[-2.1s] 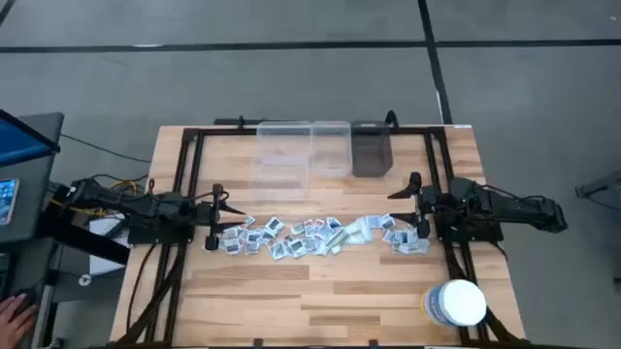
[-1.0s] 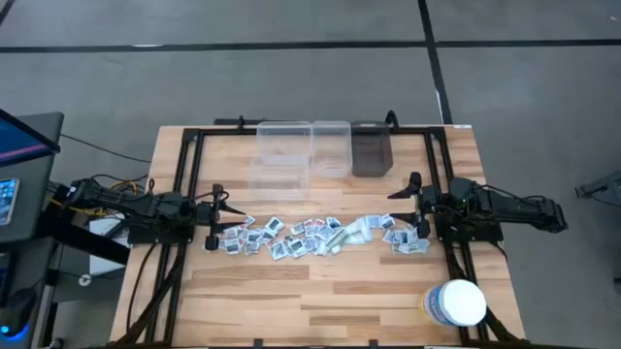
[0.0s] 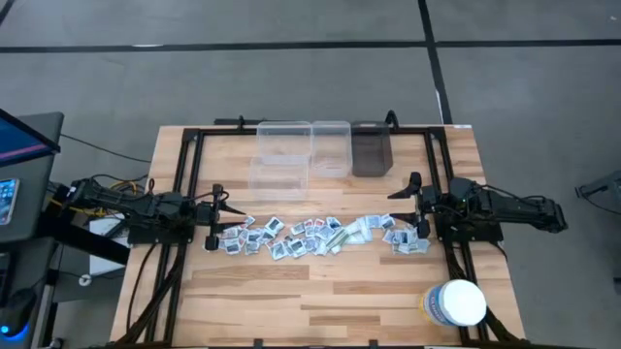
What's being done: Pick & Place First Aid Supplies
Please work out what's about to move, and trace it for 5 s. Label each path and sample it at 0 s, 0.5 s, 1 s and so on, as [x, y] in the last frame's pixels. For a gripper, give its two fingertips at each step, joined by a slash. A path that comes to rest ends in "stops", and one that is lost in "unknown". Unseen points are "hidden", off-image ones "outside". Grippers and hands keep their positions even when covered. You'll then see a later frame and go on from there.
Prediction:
robot's left gripper: [246, 215]/[245, 223] [246, 215]/[245, 222] [245, 213]/[244, 220] [228, 196]/[224, 201] [222, 185]/[219, 191] [215, 181]/[212, 187] [219, 175]/[217, 182] [253, 182]/[253, 189] [250, 184]/[252, 190] [255, 188]/[258, 194] [256, 188]/[258, 194]
robot's right gripper: [389, 215]/[387, 199] [389, 215]/[387, 199] [389, 214]/[387, 198] [400, 172]/[404, 158] [419, 148]/[424, 139] [422, 145]/[425, 138] [422, 150]/[422, 139] [367, 168]/[370, 152] [366, 178]/[371, 163] [365, 201]/[368, 187] [357, 216]/[358, 201]

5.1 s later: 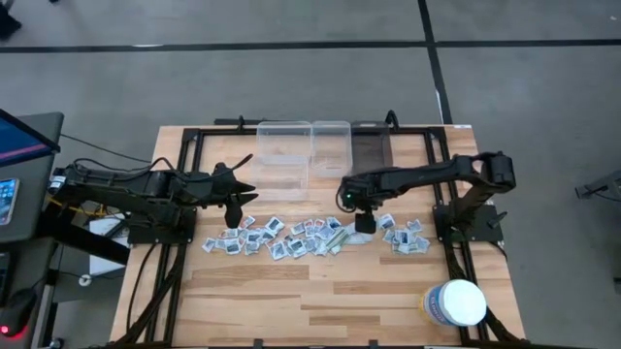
robot's right gripper: [358, 218]/[359, 203] [358, 221]/[358, 207] [359, 224]/[357, 210] [359, 226]/[357, 211] [360, 228]/[359, 214] [360, 229]/[359, 214] [362, 227]/[361, 212] [367, 229]/[365, 214] [366, 230]/[364, 215] [363, 224]/[363, 220] [361, 221]/[361, 221]

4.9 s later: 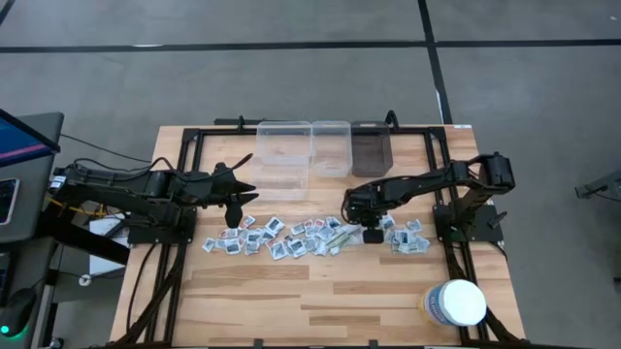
white rectangular packet: [363, 229] [359, 222] [355, 214] [349, 206] [350, 195] [362, 167] [372, 146] [376, 138] [374, 142] [372, 147] hidden
robot's left gripper: [256, 188]/[258, 194] [256, 188]/[258, 194] [256, 188]/[258, 194] [256, 188]/[258, 194] [256, 188]/[258, 194] [256, 188]/[259, 194] [258, 187]/[260, 193] [264, 189]/[267, 195] [270, 194]/[272, 201] stops
robot's right gripper: [362, 222]/[362, 222] [364, 216]/[364, 216] [351, 205]/[351, 205] [345, 198]/[345, 198] [348, 190]/[348, 190] [364, 149]/[364, 149] [372, 132]/[372, 132] [377, 125]/[377, 124] [377, 126]/[378, 123] [375, 131]/[377, 122] [355, 159]/[355, 151]

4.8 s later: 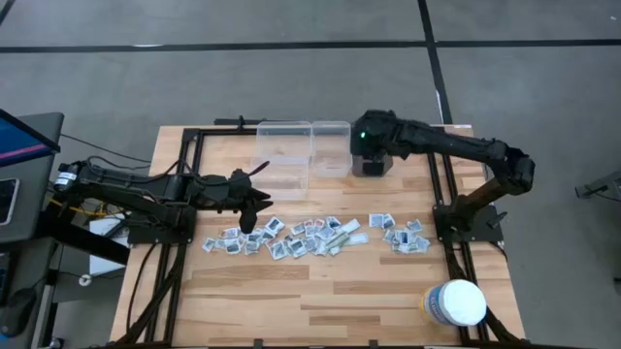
robot's left gripper: [271, 197]/[273, 203] [271, 200]/[272, 206] [267, 205]/[267, 211] [258, 210]/[258, 216] [258, 208]/[258, 215] [259, 204]/[259, 211] stops
robot's right gripper: [363, 147]/[363, 138] [349, 175]/[349, 167] [353, 197]/[352, 189] [351, 215]/[351, 207] [364, 234]/[365, 226] [364, 238]/[364, 231] [365, 238]/[364, 231] [372, 226]/[372, 219] [371, 220]/[371, 213] [375, 226]/[375, 219] [374, 224]/[374, 223]

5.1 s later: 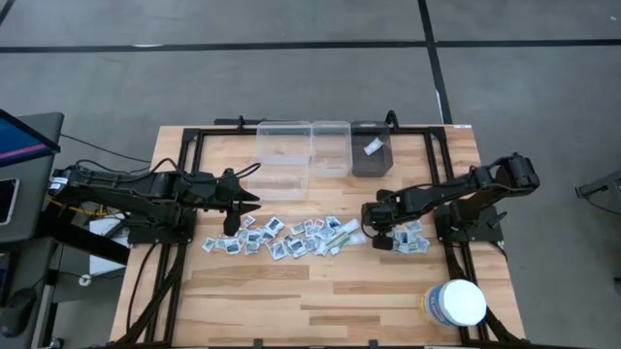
blue and white square packet: hidden hidden hidden hidden hidden [318, 206] [319, 179] [322, 139] [329, 128] [323, 138] [317, 144]
robot's left gripper: [259, 199]/[260, 206] [259, 199]/[260, 206] [259, 199]/[260, 206] [259, 199]/[260, 206] [259, 199]/[261, 206] [260, 199]/[261, 206] [260, 199]/[261, 206] [257, 183]/[259, 189] [256, 170]/[259, 176] stops
robot's right gripper: [373, 223]/[373, 223] [366, 220]/[366, 220] [373, 225]/[373, 218] [373, 226]/[373, 221] [368, 225]/[368, 225] [332, 208]/[332, 208] [319, 188]/[319, 188] [323, 138]/[323, 138] [327, 139]/[327, 139] [323, 143]/[323, 143] [320, 144]/[320, 144]

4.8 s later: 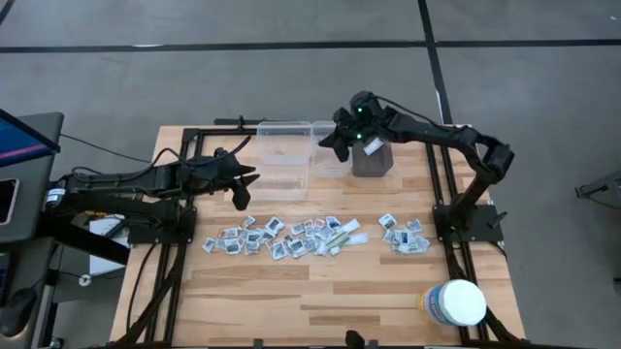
blue and white square packet: [319, 140] [314, 150] [309, 160] [305, 170] [305, 180] [304, 184] [302, 182] [301, 180] [299, 171] [297, 162] [297, 161]
robot's left gripper: [256, 169]/[259, 175] [258, 169]/[261, 175] [273, 160]/[275, 168] [296, 173]/[294, 181] [303, 180]/[300, 187] [302, 182]/[300, 189] [302, 183]/[299, 190] [300, 185]/[300, 185] [300, 178]/[300, 178] [300, 162]/[300, 162] [301, 166]/[301, 166]
robot's right gripper: [319, 144]/[319, 144] [320, 146]/[320, 146] [312, 159]/[312, 159] [308, 179]/[308, 179] [310, 187]/[310, 187] [310, 182]/[310, 182] [307, 179]/[307, 179] [304, 178]/[304, 178] [307, 170]/[303, 165] [302, 168]/[298, 155] [301, 160]/[301, 148]

